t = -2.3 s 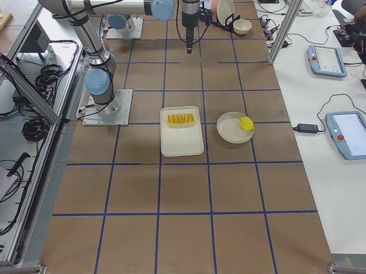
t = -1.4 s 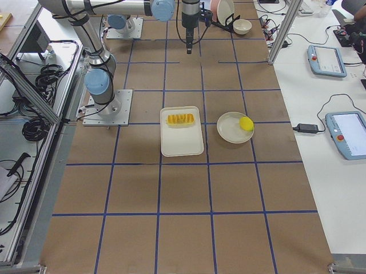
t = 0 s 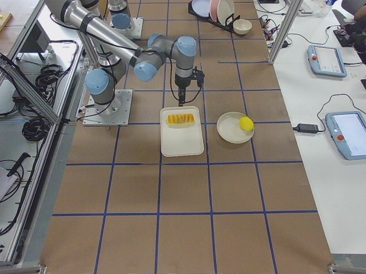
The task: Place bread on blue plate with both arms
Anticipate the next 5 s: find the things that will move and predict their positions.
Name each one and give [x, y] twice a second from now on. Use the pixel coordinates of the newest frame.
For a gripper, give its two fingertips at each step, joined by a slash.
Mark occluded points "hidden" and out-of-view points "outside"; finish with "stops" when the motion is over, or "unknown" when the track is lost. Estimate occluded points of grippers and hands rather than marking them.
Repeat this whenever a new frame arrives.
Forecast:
yellow ridged bread: [181, 119] [181, 119] [181, 119] [181, 119] [182, 118] [183, 118] [184, 117] [187, 104] [189, 92] [191, 81] [193, 71]
robot's left gripper: outside outside outside outside outside outside [204, 0]/[203, 1] outside outside outside outside
robot's right gripper: [181, 93]/[181, 105] [179, 106]/[179, 118] [181, 112]/[180, 125] [181, 113]/[180, 126] [181, 113]/[180, 125] [182, 119]/[181, 123] [184, 117]/[184, 119] [186, 106]/[186, 107] [191, 88]/[191, 90] [193, 74]/[194, 76] [194, 67]/[194, 69]

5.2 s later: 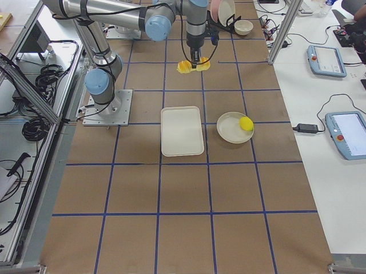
yellow ridged bread: [193, 66] [193, 63] [193, 60] [195, 59] [198, 58] [199, 57] [200, 56] [201, 58] [202, 61] stops
blue plate: hidden hidden [200, 36] [202, 52] [202, 59] stops
robot's left gripper: outside [194, 7]/[194, 7] [202, 27]/[202, 27] [205, 43]/[205, 43] [206, 45]/[206, 46] [207, 22]/[208, 26] outside/[199, 3] outside stops
robot's right gripper: [194, 66]/[194, 68] [194, 66]/[194, 67] [193, 61]/[193, 63] [195, 60]/[195, 61] [198, 59]/[199, 61] [197, 56]/[197, 57] [198, 56]/[199, 58] [200, 56]/[200, 57] [199, 55]/[201, 59] [198, 51]/[203, 60] [208, 45]/[213, 54]

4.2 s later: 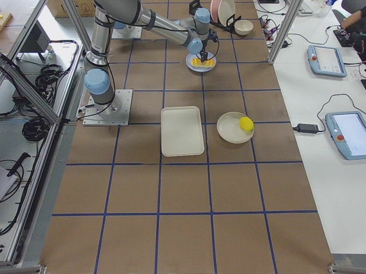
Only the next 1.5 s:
robot's right gripper: [198, 53]/[202, 61] [200, 49]/[205, 59] [215, 41]/[219, 51] [220, 37]/[223, 47]

